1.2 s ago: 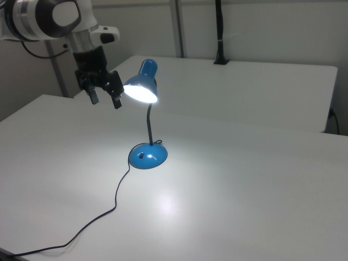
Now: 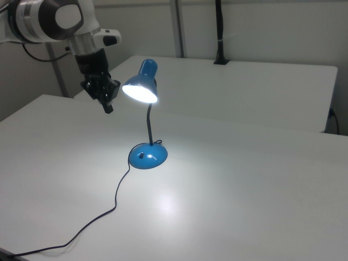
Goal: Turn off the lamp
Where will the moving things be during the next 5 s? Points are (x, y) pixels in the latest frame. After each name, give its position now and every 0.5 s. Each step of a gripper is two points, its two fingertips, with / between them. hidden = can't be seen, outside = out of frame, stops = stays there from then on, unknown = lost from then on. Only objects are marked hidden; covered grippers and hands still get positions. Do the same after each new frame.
gripper: (111, 112)/(110, 112) (114, 133)/(114, 133) (120, 161)/(120, 161) (129, 161)/(129, 161) (138, 155)/(138, 155) (142, 156)/(142, 156) (142, 158)/(142, 158) (137, 165)/(137, 165) (122, 146)/(121, 145) (116, 110)/(113, 110) (123, 105)/(110, 102)

